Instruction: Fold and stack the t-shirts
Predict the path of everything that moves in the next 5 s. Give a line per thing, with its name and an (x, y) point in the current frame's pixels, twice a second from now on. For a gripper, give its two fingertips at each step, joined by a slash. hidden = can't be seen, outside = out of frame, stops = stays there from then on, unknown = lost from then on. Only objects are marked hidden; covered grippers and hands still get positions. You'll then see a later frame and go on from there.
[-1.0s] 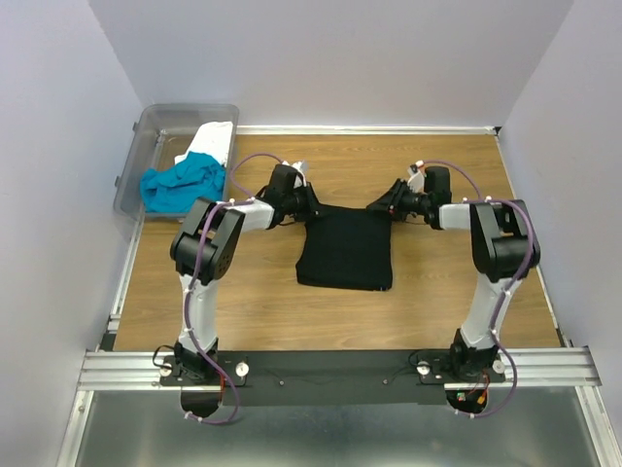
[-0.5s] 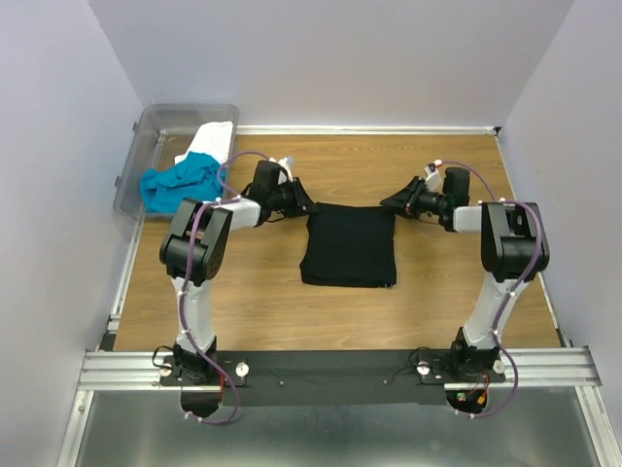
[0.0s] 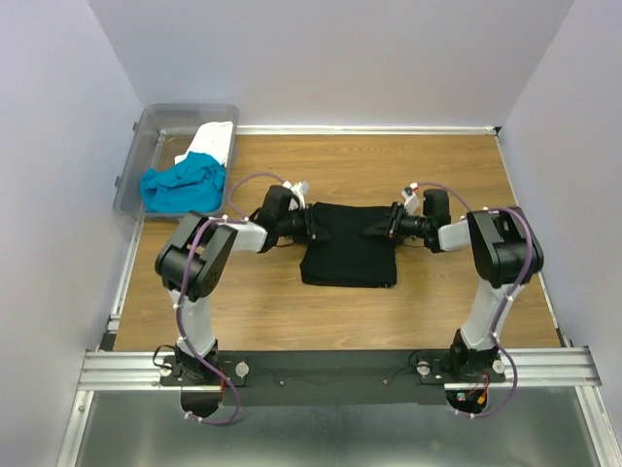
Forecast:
black folded t-shirt: (350, 245) (352, 245) (352, 245) (356, 237) (356, 222) (347, 216) (347, 216) (347, 216) (353, 208) (395, 180) (450, 148)
robot's left gripper: (328, 235)/(332, 234) (324, 238)/(329, 237) (325, 271)/(327, 270) (321, 250)/(323, 249) (310, 207)/(328, 206) (268, 179)/(299, 178) (245, 229)/(276, 228) (241, 232)/(271, 231) (240, 230)/(270, 229) (238, 228)/(268, 227) (228, 228)/(259, 223)
robot's right gripper: (364, 232)/(367, 236) (372, 235)/(374, 238) (373, 273)/(376, 277) (376, 280)/(381, 283) (322, 281)/(331, 285) (375, 226)/(393, 240) (384, 227)/(399, 248) (375, 221)/(383, 243) (384, 229)/(384, 229) (424, 187)/(424, 187) (482, 152)/(482, 152)

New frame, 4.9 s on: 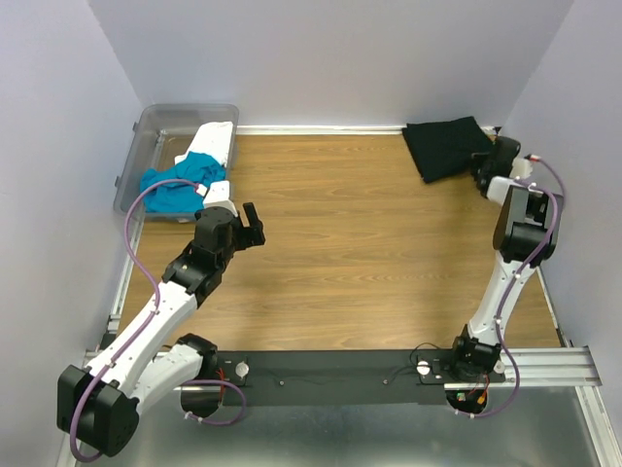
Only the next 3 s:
black folded t-shirt: (448, 148) (459, 150) (462, 149) stops
robot's left gripper: (230, 228)/(261, 224) (229, 231)/(260, 226) (230, 230)/(261, 226) (230, 229)/(261, 225) (219, 223)/(251, 218) (178, 215)/(214, 206) (162, 231)/(200, 219)
robot's right gripper: (473, 156)/(473, 156) (485, 170)/(485, 170) (487, 177)/(487, 177) (488, 162)/(486, 178) (497, 168)/(501, 198) (538, 189)/(563, 217) (526, 212)/(563, 235)

